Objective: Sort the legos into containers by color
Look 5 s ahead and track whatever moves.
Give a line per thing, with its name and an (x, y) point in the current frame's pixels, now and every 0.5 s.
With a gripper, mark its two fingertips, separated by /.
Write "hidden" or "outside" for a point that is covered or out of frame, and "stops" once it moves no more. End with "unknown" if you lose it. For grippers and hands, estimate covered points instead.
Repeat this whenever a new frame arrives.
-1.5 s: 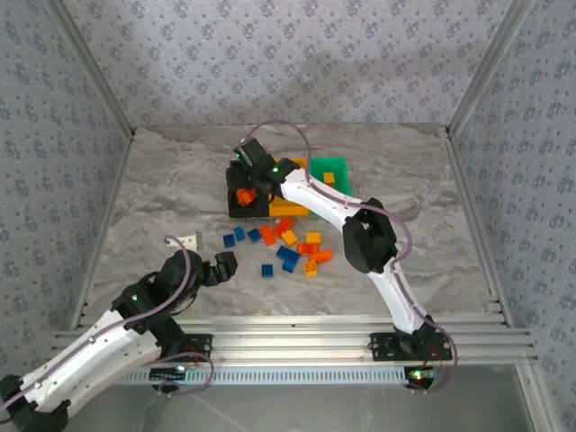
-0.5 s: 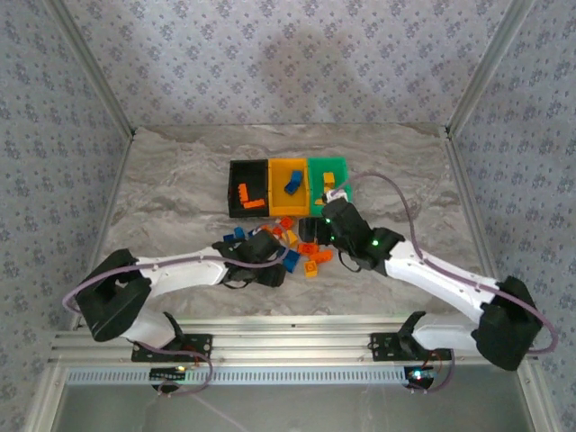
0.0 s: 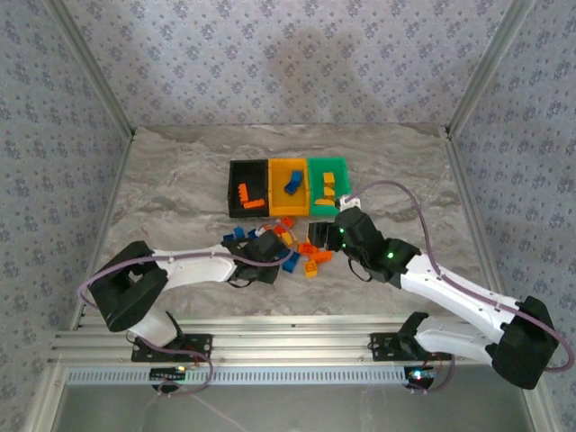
small yellow lego brick: (311, 268) (311, 268) (311, 268) (311, 268) hidden hidden hidden hidden hidden (322, 191) hidden
robot's left gripper: (262, 267)/(271, 270) (281, 193)/(290, 195) (285, 176)/(295, 178) (281, 173)/(307, 177) (255, 246)/(285, 252) (233, 261)/(264, 259) (229, 261)/(260, 259) (223, 257)/(255, 255) (220, 260)/(251, 258) (213, 260)/(245, 257) (212, 245)/(234, 240)
robot's right gripper: (314, 226)/(340, 225) (317, 233)/(342, 233) (319, 232)/(345, 233) (320, 233)/(346, 235) (303, 269)/(327, 265) (302, 268)/(317, 265) (303, 267)/(313, 265) (309, 220)/(319, 219) (326, 174)/(335, 176) (313, 163)/(334, 168) (305, 184)/(328, 187)

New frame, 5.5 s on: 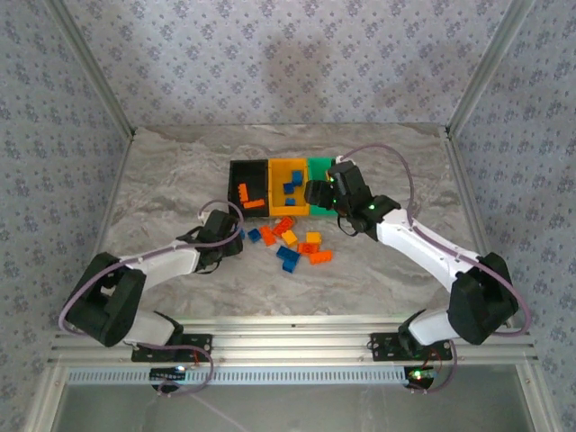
robot's left gripper: (216, 245)/(234, 240) (217, 242)/(229, 239) (228, 234)/(237, 233) (279, 191)/(288, 192) (276, 183)/(298, 184) (266, 243)/(292, 249) (275, 267)/(298, 277) (281, 263)/(293, 269) (279, 261)/(288, 265) (290, 185)/(299, 186) (287, 183)/(307, 185)
robot's right gripper: (311, 188)/(334, 191) (313, 188)/(336, 192) (316, 201)/(339, 205) (325, 223)/(347, 227) (324, 225)/(347, 229) (325, 226)/(348, 230) (330, 227)/(353, 231) (333, 226)/(356, 231) (334, 226)/(357, 231) (336, 226)/(358, 231) (332, 230)/(356, 235)

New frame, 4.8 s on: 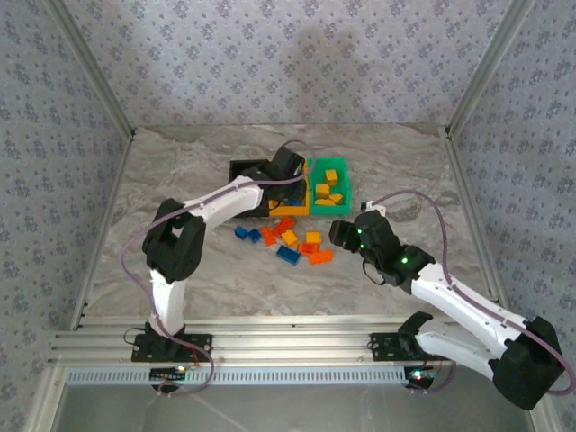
small yellow lego brick: (313, 238) (313, 238) (313, 238) hidden hidden hidden (335, 193) stops
robot's left gripper: (290, 188)/(300, 190) (285, 179)/(311, 182) (245, 240)/(273, 241) (224, 253)/(252, 250) (219, 255)/(249, 251) (216, 257)/(246, 253) (216, 247)/(245, 243) (225, 231)/(247, 226) (232, 230)/(246, 225) (234, 234)/(241, 230) (227, 226)/(234, 224)
robot's right gripper: (336, 226)/(359, 232) (320, 229)/(345, 233) (303, 231)/(324, 232) (306, 234)/(317, 235) (318, 185)/(329, 187) (321, 172)/(338, 177) (315, 174)/(337, 179) (303, 220)/(327, 221) (312, 221)/(336, 222) (318, 219)/(342, 222) (326, 223)/(349, 227)

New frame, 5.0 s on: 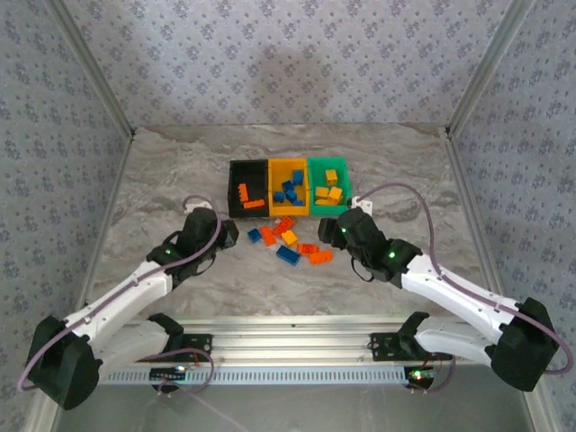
long blue lego brick: (288, 255) (288, 255) (288, 255) (288, 255) hidden hidden hidden hidden (262, 181) (276, 182) (291, 183)
robot's left gripper: (226, 229)/(233, 226) (280, 182)/(286, 181) (277, 176)/(301, 174) (228, 238)/(257, 239) (201, 268)/(228, 263) (200, 266)/(230, 262) (203, 265)/(232, 261) (202, 261)/(232, 257) (202, 262)/(232, 258) (204, 263)/(234, 259) (216, 256)/(248, 254)
robot's right gripper: (326, 223)/(349, 227) (335, 230)/(358, 234) (334, 232)/(359, 237) (296, 261)/(320, 256) (275, 263)/(296, 254) (274, 268)/(292, 259) (281, 262)/(290, 259) (257, 238)/(264, 235) (265, 188)/(272, 187) (276, 176)/(296, 176) (287, 210)/(311, 209)

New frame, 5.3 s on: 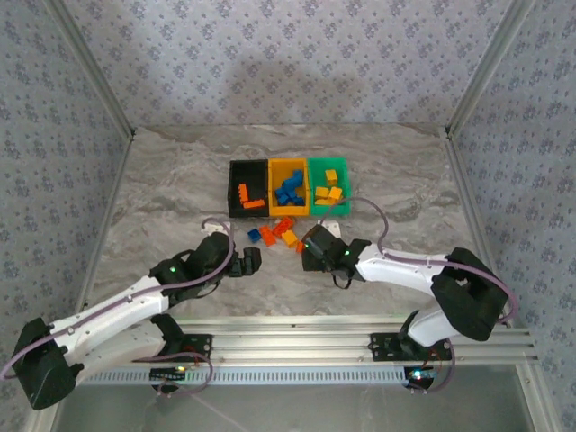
robot's left gripper: (224, 255)/(255, 253) (223, 257)/(253, 254) (221, 258)/(251, 255) (211, 264)/(241, 260) (207, 266)/(236, 262) stops
robot's right gripper: (310, 256)/(335, 255) (308, 260)/(333, 256) (306, 257)/(325, 254) (242, 204)/(261, 200) (235, 179)/(259, 176) (249, 194)/(274, 191) (302, 245)/(327, 244) (298, 248)/(322, 247) (304, 248)/(323, 247) (262, 209)/(282, 205) (236, 185)/(259, 180)

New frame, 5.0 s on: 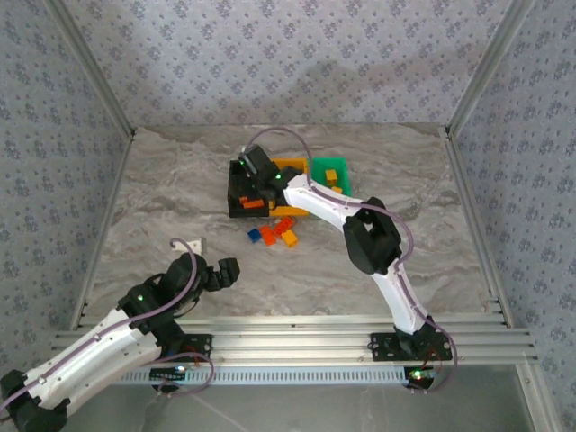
small yellow lego brick: (289, 238) (289, 238) (289, 238) hidden hidden hidden hidden hidden hidden (329, 185) (329, 185)
robot's left gripper: (204, 268)/(234, 263) (208, 265)/(239, 261) (264, 238)/(286, 243) (282, 237)/(300, 242) (294, 236)/(314, 244) (299, 239)/(310, 244) (312, 201)/(323, 204) (325, 171)/(338, 174) (315, 168)/(340, 173) (239, 227)/(269, 227) (191, 258)/(221, 249)
robot's right gripper: (236, 186)/(259, 181) (251, 184)/(276, 181) (310, 235)/(335, 235) (335, 234)/(361, 237) (344, 235)/(370, 239) (348, 234)/(373, 239) (349, 237)/(374, 243) (344, 242)/(370, 247) (333, 244)/(358, 248) (292, 246)/(316, 244) (248, 229)/(265, 223)

